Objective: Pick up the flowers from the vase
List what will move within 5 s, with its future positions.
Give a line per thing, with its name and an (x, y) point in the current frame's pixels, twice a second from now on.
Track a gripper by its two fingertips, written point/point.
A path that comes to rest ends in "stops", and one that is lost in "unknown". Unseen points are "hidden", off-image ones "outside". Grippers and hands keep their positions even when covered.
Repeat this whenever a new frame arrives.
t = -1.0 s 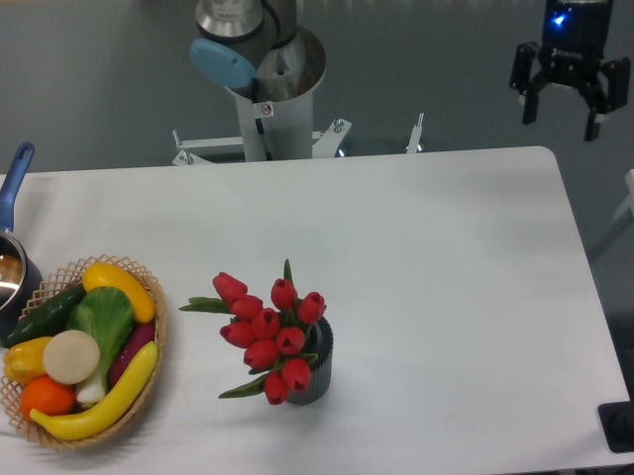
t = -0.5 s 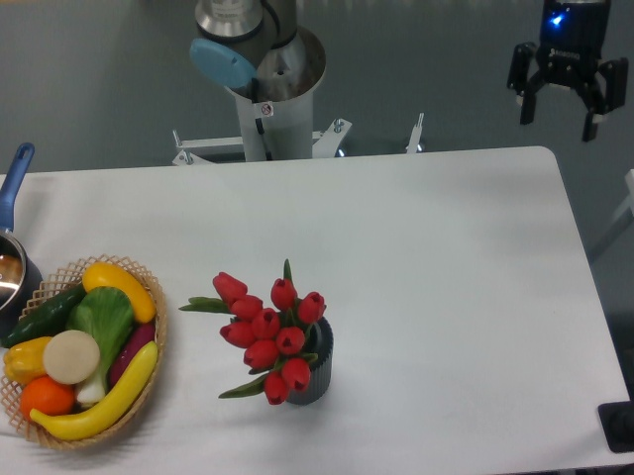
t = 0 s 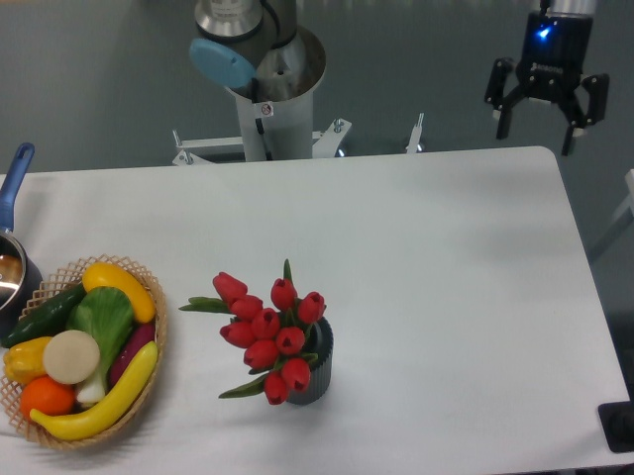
red tulip bouquet: (269, 334) (269, 334) (269, 334) (269, 334) (269, 334) (269, 334) (269, 334) (269, 334) (269, 340) (272, 340) (284, 327)
gripper: (563, 153)/(502, 139) (534, 173)/(469, 158) (476, 206)/(414, 183) (419, 258)/(364, 225) (374, 310)/(325, 271) (349, 331)/(303, 288) (328, 345)/(284, 299) (317, 356)/(275, 308) (304, 356)/(275, 323) (298, 352)/(279, 330) (307, 338)/(285, 316)

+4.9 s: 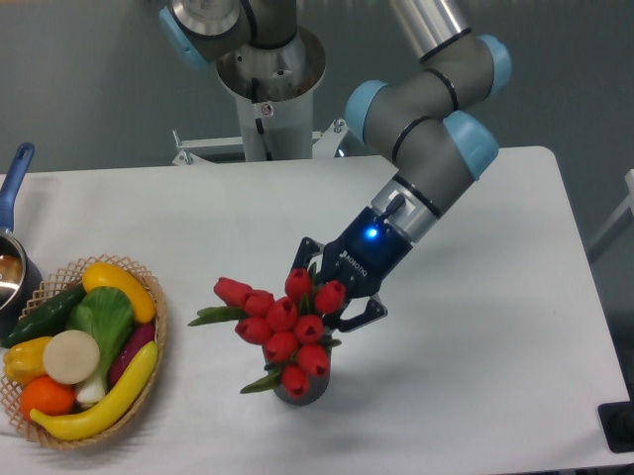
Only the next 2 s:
red tulip bouquet: (283, 330) (292, 306) (291, 272) (329, 237) (444, 212)
gripper: (305, 342)/(283, 319) (310, 319)/(284, 296) (305, 294)/(277, 269) (320, 266)/(286, 240) (487, 234)/(447, 215)

